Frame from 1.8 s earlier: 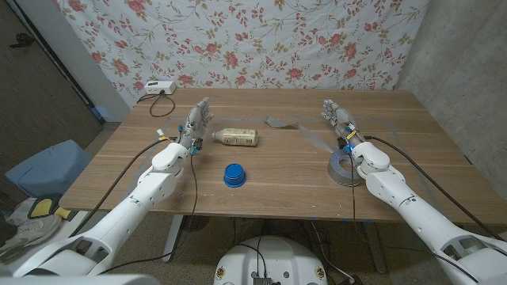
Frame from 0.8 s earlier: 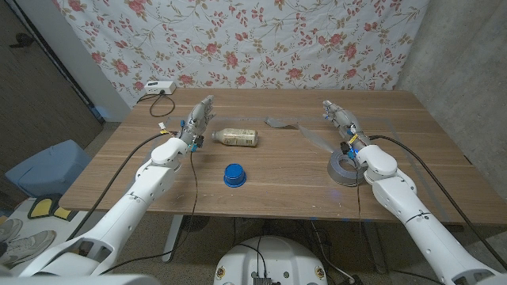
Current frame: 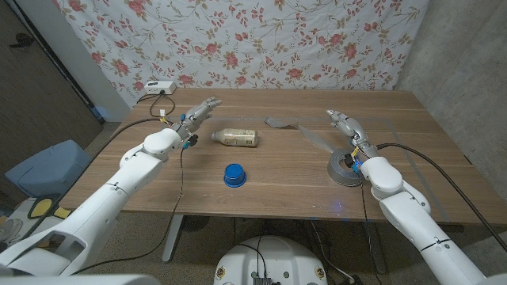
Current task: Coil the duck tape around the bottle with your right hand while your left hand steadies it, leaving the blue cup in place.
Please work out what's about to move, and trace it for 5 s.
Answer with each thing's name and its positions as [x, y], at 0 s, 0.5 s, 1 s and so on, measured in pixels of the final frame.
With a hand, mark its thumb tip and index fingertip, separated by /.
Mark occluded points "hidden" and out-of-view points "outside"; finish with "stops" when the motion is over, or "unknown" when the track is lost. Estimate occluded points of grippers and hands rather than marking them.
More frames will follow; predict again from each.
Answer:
left hand: [221, 101]/[216, 98] [229, 109]/[221, 102] [232, 120]/[227, 107] [229, 126]/[227, 111] [226, 132]/[227, 116] [224, 137]/[226, 120] [223, 141]/[227, 125] [226, 145]/[230, 128] [230, 147]/[234, 129] [231, 146]/[235, 128] [233, 144]/[237, 125]
right hand: [333, 115]/[327, 111] [337, 122]/[333, 117] [343, 127]/[339, 121] [347, 129]/[344, 123] [351, 131]/[348, 125] stops

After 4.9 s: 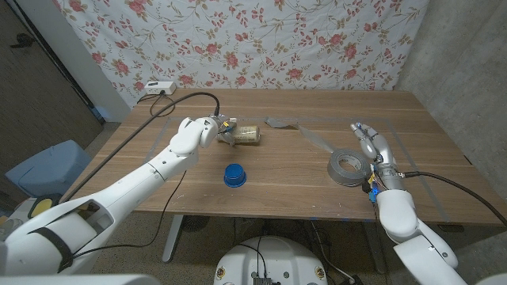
beige plastic bottle: [240, 135] [244, 128] [247, 122] [248, 117] [249, 115] stops
gray duct tape roll: [348, 166] [348, 166] [348, 166] [348, 166] [348, 166] [348, 166] [350, 165] [351, 164] [353, 163] [355, 162] [371, 136]
left hand: [232, 146]/[236, 127] [237, 140]/[239, 120] [241, 134]/[242, 113] [242, 129]/[244, 108] [244, 127]/[245, 106] stops
right hand: [355, 130]/[352, 124] [344, 140]/[352, 135] [336, 150]/[350, 145] [332, 160]/[346, 154] [329, 170]/[342, 160] [329, 175]/[343, 161] [333, 175]/[345, 161] [336, 173]/[346, 159] [338, 172]/[347, 157] [339, 171]/[349, 156] [351, 148]/[363, 134]

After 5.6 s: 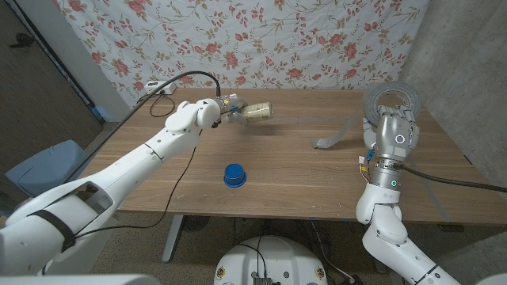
beige plastic bottle: [252, 113] [260, 115] [269, 116] [278, 117] [286, 116] [291, 118] [298, 120] [305, 120] [312, 121] [316, 116] [316, 108]
gray duct tape roll: [391, 105] [400, 83] [410, 61] [417, 38] [418, 19] [410, 11] [401, 8] [394, 7] [388, 6] [391, 7] [402, 10]
left hand: [246, 124]/[247, 104] [254, 126]/[256, 105] [261, 128]/[264, 107] [271, 129]/[273, 107] [280, 129]/[280, 107] [285, 131]/[286, 109] [291, 133]/[292, 111] [300, 134]/[298, 112] [308, 135]/[303, 113] [314, 129]/[307, 110] [319, 118]/[309, 102]
right hand: [365, 120]/[381, 108] [373, 104]/[387, 89] [381, 87]/[394, 70] [387, 69]/[399, 49] [386, 51]/[398, 30] [380, 41]/[391, 21] [373, 37]/[383, 18] [368, 35]/[377, 16] [363, 34]/[371, 14] [365, 35]/[374, 16] [373, 38]/[384, 20]

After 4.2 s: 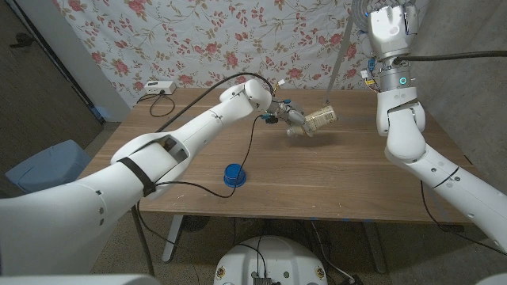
beige plastic bottle: [315, 121] [316, 113] [317, 105] [316, 101] [316, 98] [318, 95] [321, 94] [326, 89] [332, 87] [336, 85] [339, 85]
gray duct tape roll: [385, 6] [395, 8] [406, 11] [424, 29] [433, 52] [431, 72] [424, 85] [417, 92] [411, 95] [404, 95] [395, 94]
left hand: [311, 135]/[306, 114] [316, 125]/[308, 107] [321, 114]/[310, 100] [321, 108]/[312, 96] [322, 104]/[313, 95] [324, 100]/[316, 93] [328, 98]/[321, 93] [333, 93]/[328, 94] [338, 90]/[336, 95] [342, 86]/[342, 96] [344, 85]/[346, 97]
right hand: [360, 33]/[368, 13] [368, 36]/[378, 17] [376, 40]/[389, 21] [391, 56]/[404, 37] [399, 76]/[414, 59] [397, 90]/[414, 77] [392, 102]/[410, 89] [386, 106]/[404, 95] [382, 109]/[399, 98] [376, 109]/[393, 98] [370, 106]/[386, 96]

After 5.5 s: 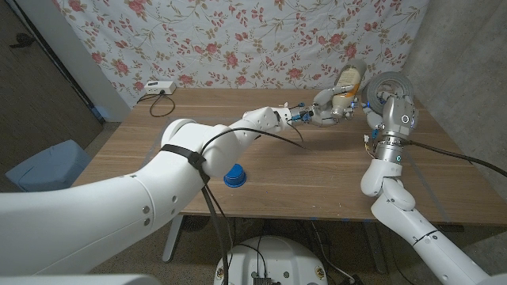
gray duct tape roll: [388, 94] [379, 96] [375, 96] [371, 96] [370, 96] [371, 94] [376, 90] [381, 85] [384, 81] stops
left hand: [353, 87]/[356, 100] [356, 84]/[360, 97] [357, 82]/[360, 97] [358, 80]/[360, 97] [354, 77]/[358, 96] [342, 73]/[353, 93] [334, 73]/[349, 97] [329, 74]/[345, 102] [322, 77]/[336, 105] [304, 82]/[312, 98] [292, 81]/[284, 90]
right hand: [364, 105]/[381, 95] [359, 109]/[372, 97] [356, 110]/[369, 98] [354, 110]/[366, 98] [353, 110]/[364, 98] [354, 108]/[366, 96] [356, 102]/[370, 91] [357, 95]/[375, 85] [360, 90]/[379, 82] stops

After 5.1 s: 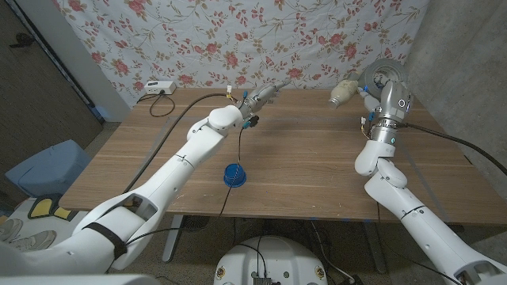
beige plastic bottle: [344, 92] [345, 104] [340, 110] [328, 116] [324, 122] [319, 128] [315, 130] [311, 126] [308, 121] stops
gray duct tape roll: [384, 81] [379, 89] [371, 98] [362, 106] [355, 113] [350, 119] [345, 123] [340, 123] [336, 123] stops
left hand: [290, 81]/[279, 88] [288, 78]/[273, 70] [287, 75]/[273, 63] [287, 74]/[273, 59] [287, 73]/[273, 56] [287, 73]/[273, 57] [286, 73]/[272, 56] [284, 71]/[270, 56] [282, 70]/[267, 56] stops
right hand: [359, 89]/[379, 81] [356, 97]/[374, 87] [353, 106]/[368, 94] [348, 112]/[360, 100] [341, 118]/[354, 106] [336, 124]/[349, 111] [331, 126]/[345, 115] [327, 126]/[342, 114] [323, 124]/[339, 112] [324, 117]/[338, 102] [325, 112]/[340, 96]

